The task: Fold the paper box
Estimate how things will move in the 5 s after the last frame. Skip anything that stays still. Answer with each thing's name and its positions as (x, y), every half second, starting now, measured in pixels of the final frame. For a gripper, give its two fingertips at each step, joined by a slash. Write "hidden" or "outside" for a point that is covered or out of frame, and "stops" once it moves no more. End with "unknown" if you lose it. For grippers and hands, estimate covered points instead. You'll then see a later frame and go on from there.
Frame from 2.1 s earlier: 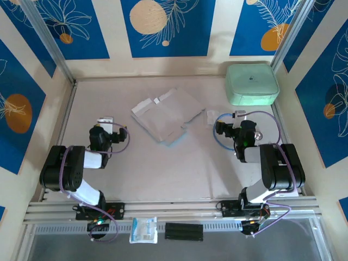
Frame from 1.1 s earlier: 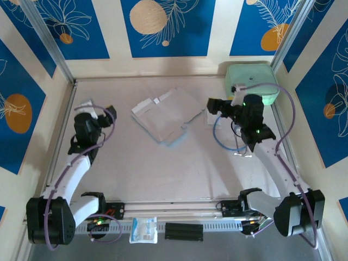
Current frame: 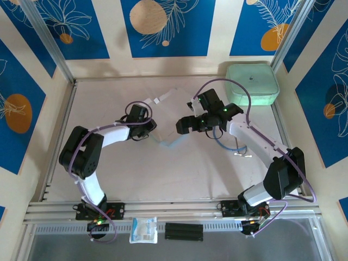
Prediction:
white and blue paper box: (168, 116) (165, 117) (166, 117) (167, 117) (151, 98) (149, 113) (149, 117) (150, 113) (162, 121) (164, 130) (164, 133)
robot's left gripper: (150, 130)/(154, 126) (142, 129)/(147, 125) (145, 134)/(148, 131) (147, 127)/(147, 127) (132, 103)/(132, 103) (129, 119)/(129, 119) (131, 122)/(131, 122) (117, 97)/(132, 107) (102, 100)/(119, 102) (126, 109)/(140, 114) (130, 114)/(139, 117)
robot's right gripper: (179, 130)/(195, 127) (181, 130)/(197, 127) (181, 130)/(197, 127) (182, 129)/(198, 126) (174, 115)/(183, 97) (167, 112)/(167, 90) (166, 103)/(165, 96) (164, 92)/(165, 92) (186, 97)/(187, 96) (187, 104)/(187, 104) (186, 106)/(186, 105)

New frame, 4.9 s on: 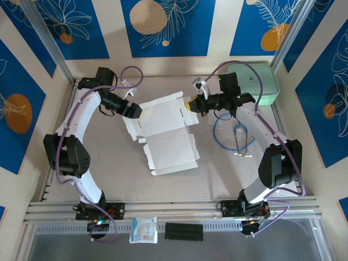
white and blue paper box: (164, 133) (165, 133) (160, 130) (165, 139) (172, 135) (170, 136) (169, 136) (168, 139) (165, 145) stops
robot's left gripper: (129, 111)/(140, 115) (129, 122)/(134, 123) (131, 117)/(131, 117) (140, 124)/(141, 124) (143, 118)/(143, 118) (142, 119)/(142, 119) (143, 120)/(143, 121) (142, 120)/(145, 121) (136, 117)/(145, 114) (140, 116)/(146, 110) (144, 118)/(146, 116)
robot's right gripper: (186, 106)/(186, 105) (185, 105)/(185, 104) (180, 108)/(181, 108) (183, 124)/(191, 118) (180, 115)/(185, 101) (189, 111)/(198, 93) (172, 116)/(173, 106) (173, 113)/(173, 112) (172, 118)/(172, 118) (169, 116)/(169, 116) (169, 117)/(169, 116)

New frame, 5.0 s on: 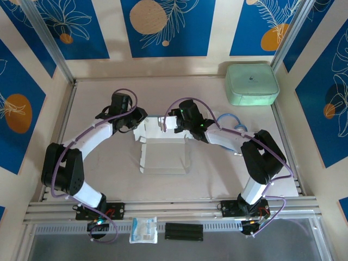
white and blue paper box: (165, 144) (164, 143) (165, 144) (169, 144) (172, 143) (170, 143) (169, 143) (168, 143) (168, 143) (164, 140) (162, 134)
robot's left gripper: (144, 118)/(146, 116) (137, 119)/(144, 115) (142, 141)/(147, 142) (140, 137)/(149, 138) (149, 138)/(152, 139) (158, 136)/(161, 136) (148, 130)/(154, 130) (124, 112)/(136, 115) (135, 117)/(142, 119) (141, 118)/(141, 118) (139, 112)/(140, 112)
robot's right gripper: (169, 117)/(169, 116) (169, 115)/(169, 115) (171, 117)/(171, 117) (173, 117)/(173, 117) (175, 116)/(175, 116) (175, 115)/(175, 115) (174, 116)/(174, 116) (175, 117)/(175, 116) (174, 117)/(174, 117) (171, 115)/(171, 115) (165, 107)/(165, 106)

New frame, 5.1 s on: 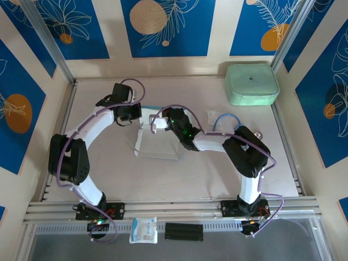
robot's left gripper: (140, 114)/(140, 114) (143, 122)/(146, 121) (135, 116)/(144, 117) (116, 114)/(127, 122) (130, 119)/(135, 124) (130, 115)/(135, 120) (117, 104)/(126, 110) (125, 115)/(130, 122) (137, 119)/(139, 122) (144, 118)/(146, 120) (141, 115)/(145, 119)
robot's right gripper: (165, 108)/(165, 108) (167, 112)/(167, 112) (168, 113)/(168, 113) (168, 113)/(168, 113) (170, 116)/(170, 116) (169, 114)/(169, 113) (169, 107)/(169, 107) stops

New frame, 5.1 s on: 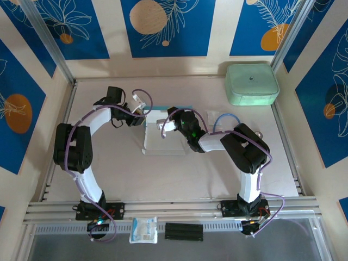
robot's left gripper: (141, 116)/(145, 120) (144, 117)/(148, 122) (134, 118)/(144, 122) (130, 122)/(140, 122) (139, 122)/(139, 122) (139, 119)/(139, 119) (141, 117)/(141, 117) (138, 121)/(138, 121) (142, 122)/(142, 122) (144, 120)/(144, 120) (148, 126)/(148, 125)

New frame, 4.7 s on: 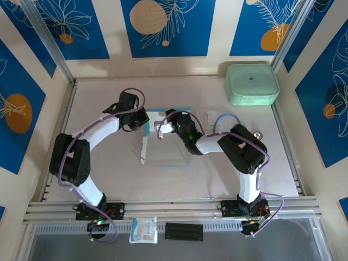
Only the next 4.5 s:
white and blue paper box: (166, 136) (171, 130) (171, 131) (170, 131) (171, 131) (170, 132) (169, 132) (167, 134) (165, 134) (163, 134)
robot's left gripper: (148, 121)/(148, 121) (153, 132)/(154, 131) (152, 139)/(158, 136) (135, 124)/(146, 124) (135, 133)/(144, 139) (143, 131)/(147, 134) (142, 128)/(148, 132) (142, 124)/(146, 126) (142, 122)/(143, 122) (143, 120)/(143, 120)

